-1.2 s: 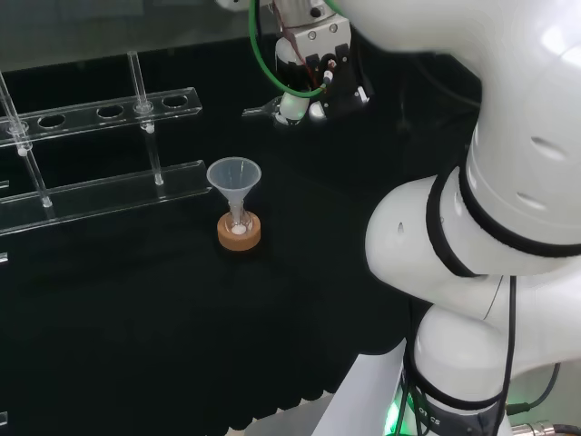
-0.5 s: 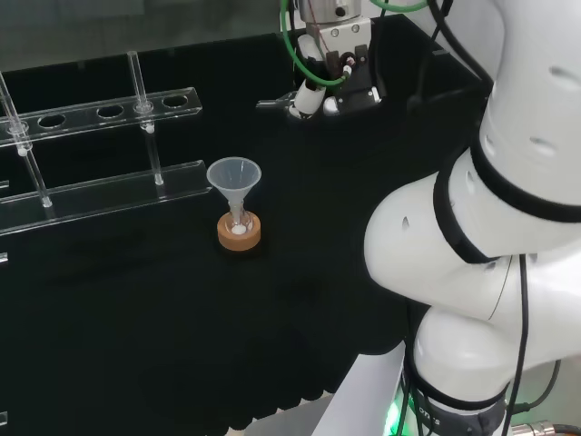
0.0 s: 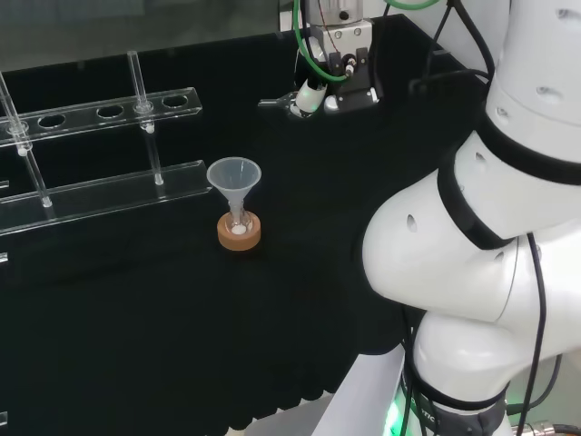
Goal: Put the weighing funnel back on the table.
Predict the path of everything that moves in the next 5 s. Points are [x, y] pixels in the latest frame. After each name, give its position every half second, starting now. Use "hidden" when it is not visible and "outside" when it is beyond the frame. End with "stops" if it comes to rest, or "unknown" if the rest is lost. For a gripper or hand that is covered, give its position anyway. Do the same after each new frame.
clear glass weighing funnel: [288, 104] [278, 114] [277, 128] [281, 138] [276, 145] [268, 151] [261, 154] [257, 157] stops
robot's hand: [305, 105] [292, 115] [291, 127] [294, 139] [289, 144] [280, 150] [271, 154] [268, 158] [268, 160] [266, 157] [261, 152]

